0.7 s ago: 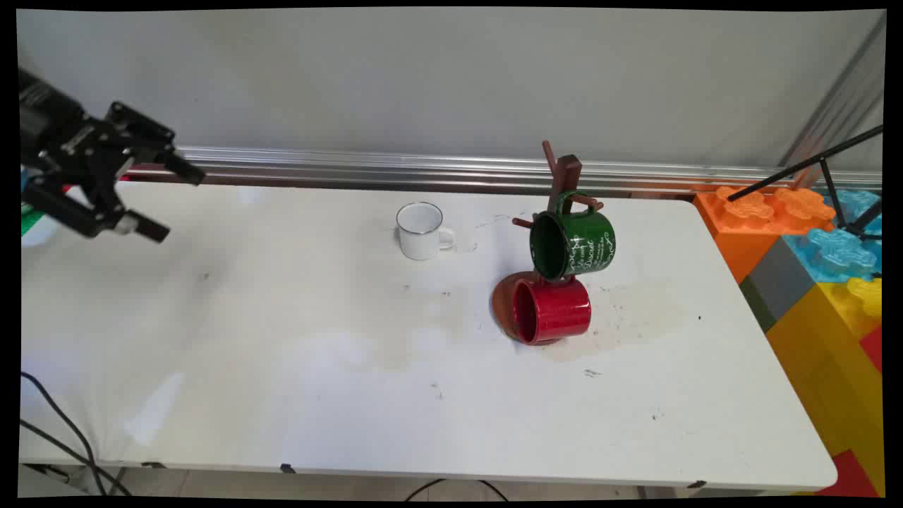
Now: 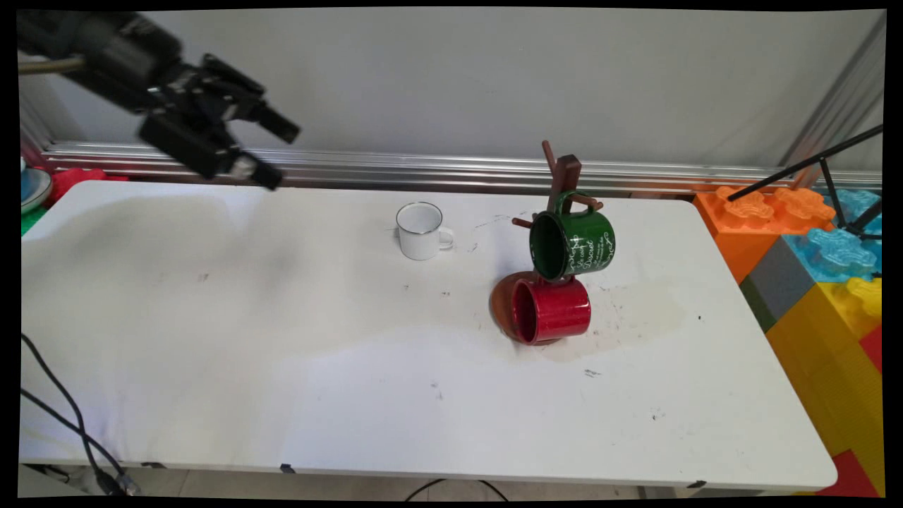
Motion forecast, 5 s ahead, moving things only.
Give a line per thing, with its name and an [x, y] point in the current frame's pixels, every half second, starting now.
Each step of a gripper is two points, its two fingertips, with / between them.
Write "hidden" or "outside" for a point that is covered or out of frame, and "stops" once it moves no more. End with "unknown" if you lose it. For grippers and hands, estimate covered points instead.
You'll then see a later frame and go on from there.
green mug with white lettering: [573, 241] [573, 241] [573, 241] [573, 241] [573, 241] [573, 241] [573, 241] [573, 241] [574, 241] [579, 236] [588, 230]
robot gripper: [278, 181]/[296, 135] [400, 193]/[393, 150] [480, 217]/[461, 181] [539, 245]/[514, 219] [560, 271]/[537, 241] [573, 278]/[551, 246] [592, 278]/[569, 246] [595, 271]/[580, 248] [592, 263]/[585, 253] [596, 257]/[591, 250] [611, 251]/[605, 244]

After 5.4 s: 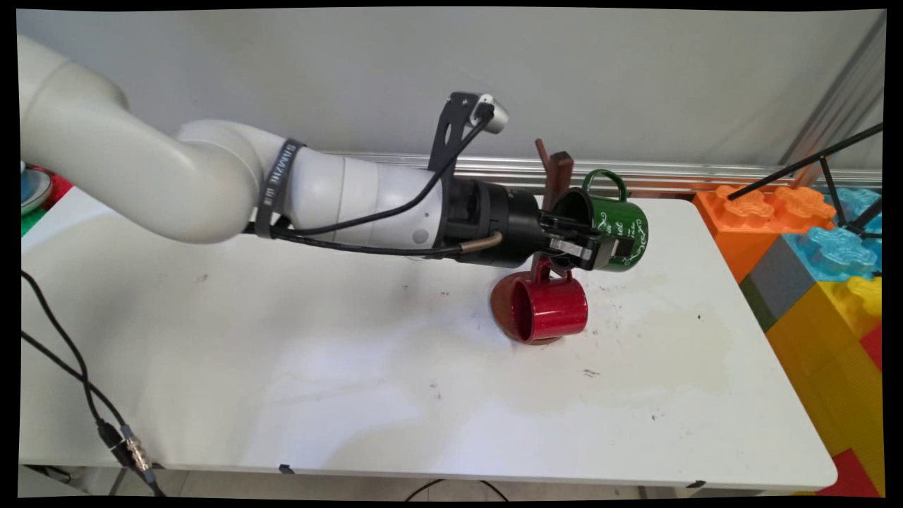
green mug with white lettering: [600, 227] [591, 241] [544, 247] [485, 250] [409, 233] [370, 228] [360, 244] [373, 262] [382, 270] [386, 277] [388, 281]
robot gripper: [632, 250]/[625, 243] [620, 266]/[614, 257] [566, 277]/[563, 267] [496, 285]/[497, 274] [412, 266]/[414, 256] [368, 257]/[370, 249] [354, 271]/[357, 262] [366, 285]/[370, 278] [375, 291]/[380, 284] [380, 302]/[386, 284] [380, 310]/[391, 278]

